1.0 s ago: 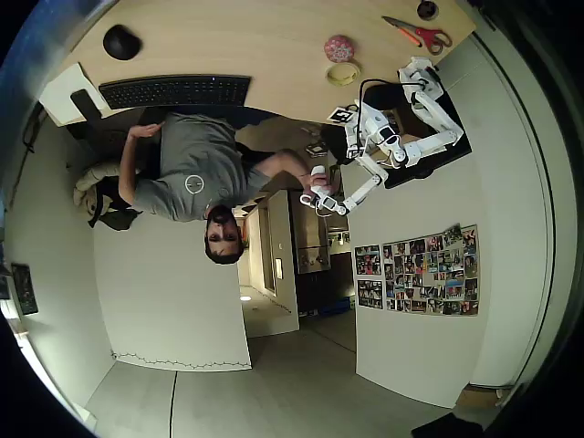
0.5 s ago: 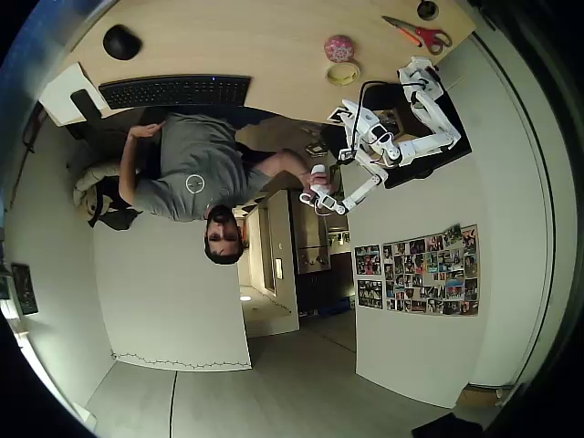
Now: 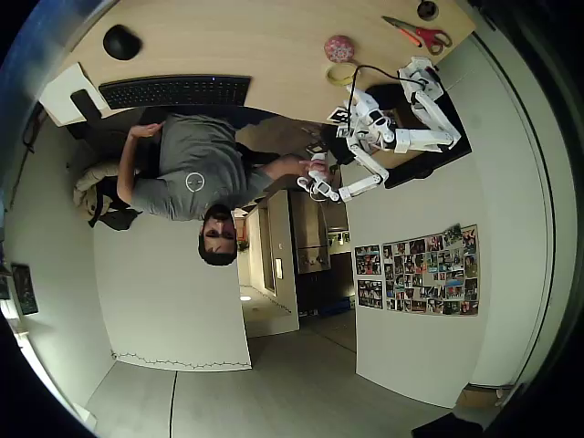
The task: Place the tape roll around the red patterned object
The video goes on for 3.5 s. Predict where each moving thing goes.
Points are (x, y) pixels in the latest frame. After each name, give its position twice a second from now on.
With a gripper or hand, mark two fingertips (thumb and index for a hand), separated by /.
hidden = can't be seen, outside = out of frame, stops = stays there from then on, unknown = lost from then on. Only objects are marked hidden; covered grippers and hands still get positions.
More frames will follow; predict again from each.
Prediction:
masking tape roll: (343, 73) (343, 73) (341, 73) (343, 80) (351, 76) (346, 57) (341, 50) (346, 44)
white robot gripper: (346, 89)/(347, 85) (342, 83)/(345, 79) (336, 83)/(339, 79) (339, 92)/(342, 89) (346, 93)/(349, 89) (337, 77)/(342, 71) (328, 82)/(333, 71) (328, 94)/(335, 74)
hand on the left: (154, 126)/(165, 121) (154, 126)/(165, 121) (155, 125)/(166, 121) (155, 125)/(166, 121) (155, 125)/(166, 121) (155, 125)/(166, 121) (162, 123)/(173, 120) (171, 120)/(182, 119)
hand on the right: (304, 180)/(300, 163) (297, 176)/(294, 160) (298, 176)/(292, 161) (307, 182)/(303, 171) (308, 181)/(305, 170) (295, 176)/(287, 160) (292, 183)/(287, 166) (297, 190)/(293, 171)

